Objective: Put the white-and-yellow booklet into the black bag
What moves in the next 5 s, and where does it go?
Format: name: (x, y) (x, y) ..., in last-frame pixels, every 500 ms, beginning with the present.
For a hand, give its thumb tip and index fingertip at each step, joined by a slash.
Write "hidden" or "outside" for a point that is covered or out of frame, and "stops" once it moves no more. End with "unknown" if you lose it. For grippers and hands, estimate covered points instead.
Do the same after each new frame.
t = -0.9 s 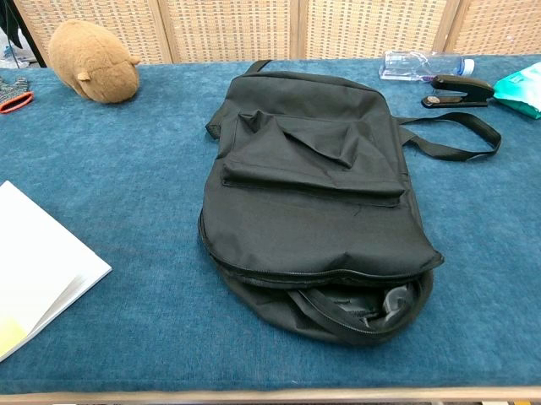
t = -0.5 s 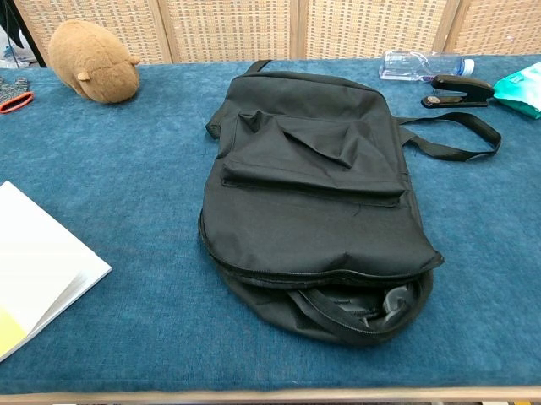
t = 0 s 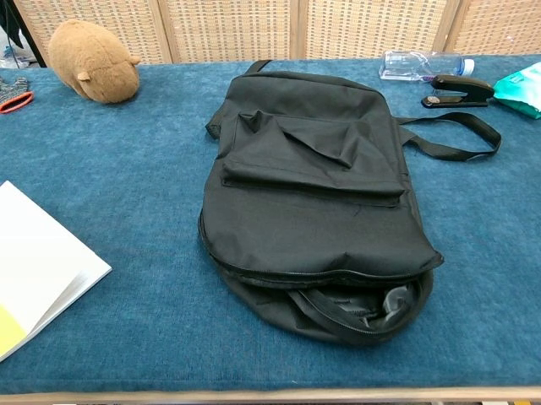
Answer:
white-and-yellow booklet: (27, 268) (27, 268) (42, 252) (55, 240) (66, 232) (55, 202) (44, 153) (33, 108) (23, 88) (19, 91) (23, 103)
left robot hand: outside outside (0, 266)/(31, 205) (4, 261)/(44, 216) (18, 252)/(39, 247) (5, 219)/(24, 208) outside outside outside outside outside
right robot hand: outside outside outside outside outside outside (529, 218)/(482, 112) (469, 272)/(394, 160) (407, 294)/(336, 183) (379, 273)/(322, 183) (358, 225)/(330, 177)

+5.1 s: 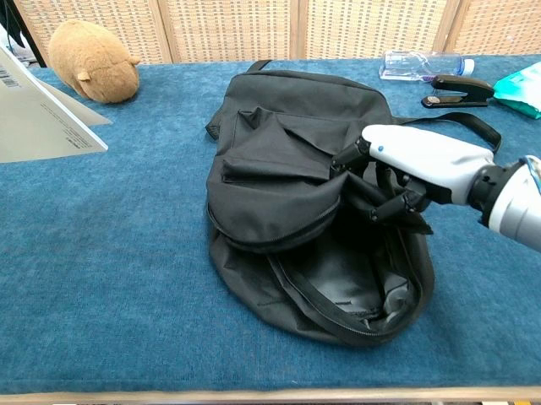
white-and-yellow booklet: (24, 105) (46, 101) (128, 114) (224, 156) (302, 200) (339, 210) (324, 228) (304, 207) (294, 186) (289, 175) (289, 175)
black backpack: (317, 204) (317, 202) (317, 197) (317, 190) (316, 185) (317, 180) (316, 174) (316, 176) stops
left robot hand: outside outside (15, 56)/(57, 49) (125, 82)/(163, 72) (218, 121)/(252, 122) (291, 159)/(323, 161) (286, 202)/(313, 206) (271, 189)/(296, 192) (259, 178)/(291, 175) (230, 182)/(284, 154) (181, 200)/(255, 129)
right robot hand: (353, 214)/(332, 175) (345, 149)/(341, 114) (331, 97)/(321, 70) (309, 80)/(299, 53) (309, 65)/(303, 41) (317, 51)/(316, 30) (325, 39)/(329, 19) (335, 54)/(338, 33) (342, 60)/(345, 39) (350, 59)/(353, 39) (359, 62)/(363, 42)

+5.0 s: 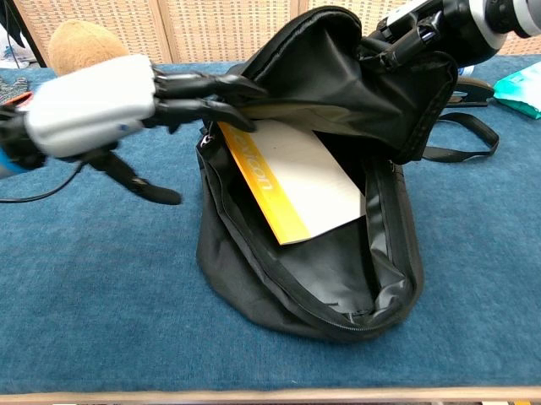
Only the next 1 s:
black backpack: (314, 179) (312, 197) (308, 202)
left robot hand: (181, 200)/(255, 129) (41, 132)/(74, 25) outside
right robot hand: (359, 62)/(363, 42) (380, 127)/(362, 95) (429, 167)/(369, 80)

